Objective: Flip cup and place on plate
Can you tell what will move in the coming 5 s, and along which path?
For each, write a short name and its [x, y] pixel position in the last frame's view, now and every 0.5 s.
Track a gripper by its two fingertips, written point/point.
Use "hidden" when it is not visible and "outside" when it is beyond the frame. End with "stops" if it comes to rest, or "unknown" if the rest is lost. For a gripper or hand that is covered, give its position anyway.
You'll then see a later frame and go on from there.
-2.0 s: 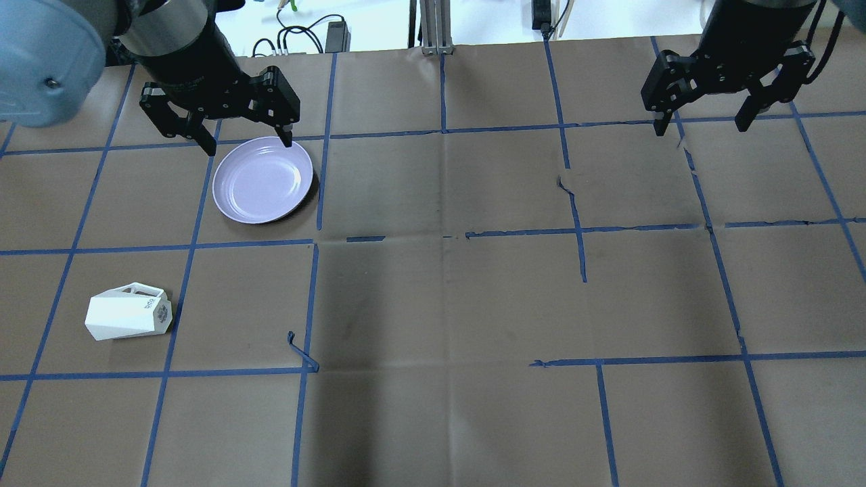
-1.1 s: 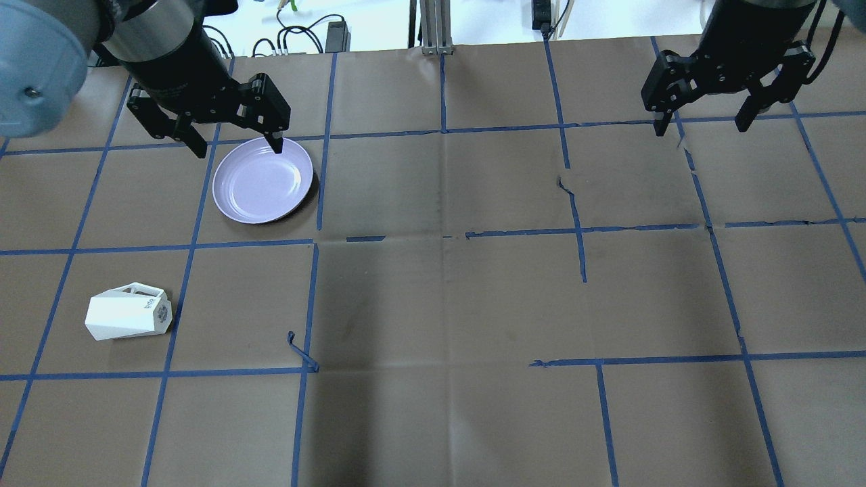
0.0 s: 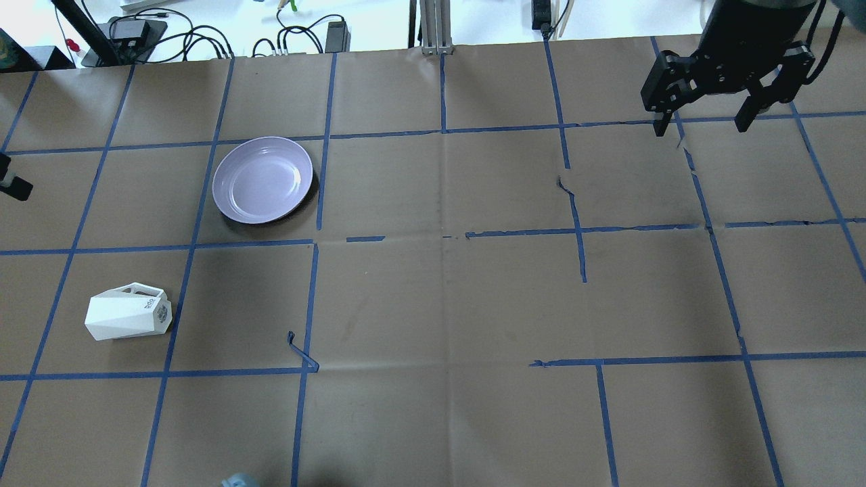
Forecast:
white faceted cup: [129, 313] [129, 313] [129, 313] [129, 313] [129, 313] [129, 313] [129, 313] [129, 313] [129, 313] [123, 307] [84, 284]
robot's left gripper: outside/[30, 191] outside [23, 271]/[29, 265] [67, 294]/[57, 290] [91, 311]/[72, 308] [97, 318]/[70, 314] [110, 313]/[81, 308] [116, 307]/[89, 300] [112, 304]/[102, 302] [100, 300]/[99, 299] [63, 276]/[63, 276]

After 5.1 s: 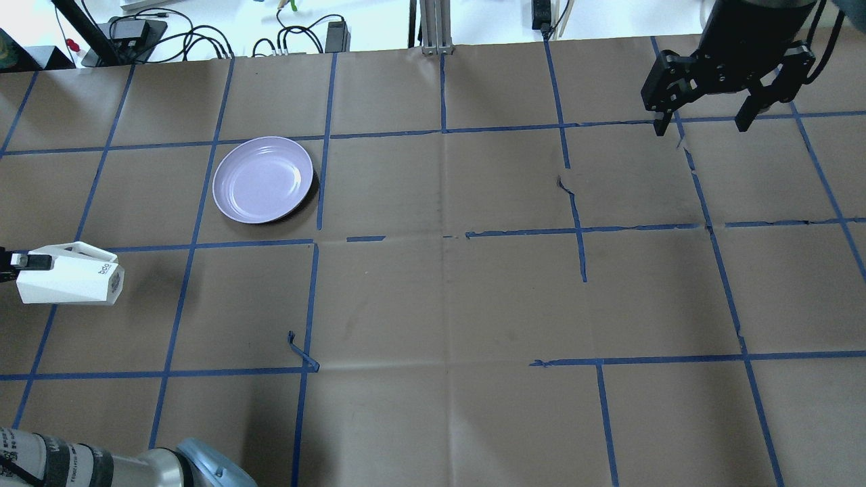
white faceted cup: [70, 276] [107, 229] [143, 181] [187, 147] [226, 143] [248, 161] [260, 173] stops
robot's left gripper: [53, 263]/[52, 262] [69, 215]/[70, 215] [140, 160]/[142, 161] [208, 128]/[210, 128] [249, 130]/[251, 130] [269, 155]/[271, 155] [272, 162]/[277, 163] [248, 141]/[288, 155] [215, 132]/[267, 146] [192, 133]/[258, 132] [210, 138]/[279, 133]

